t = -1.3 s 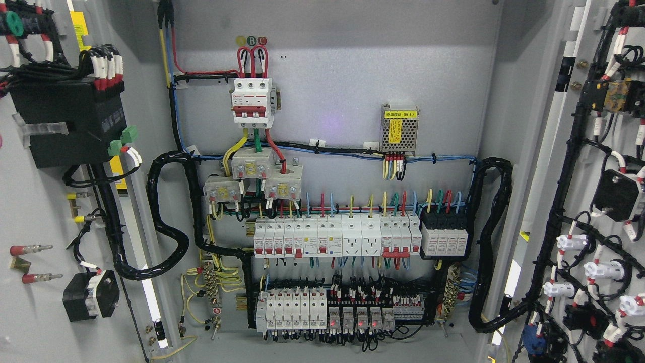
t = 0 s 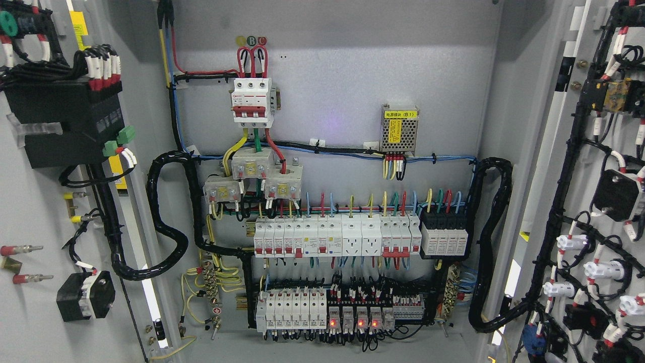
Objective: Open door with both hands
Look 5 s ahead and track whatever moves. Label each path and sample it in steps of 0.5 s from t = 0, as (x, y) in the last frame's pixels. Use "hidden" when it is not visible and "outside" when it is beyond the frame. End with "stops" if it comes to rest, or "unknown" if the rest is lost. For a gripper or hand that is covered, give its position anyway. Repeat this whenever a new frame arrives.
grey cabinet door with wiring: (61, 196) (58, 197) (56, 199) (55, 200) (54, 201) stops

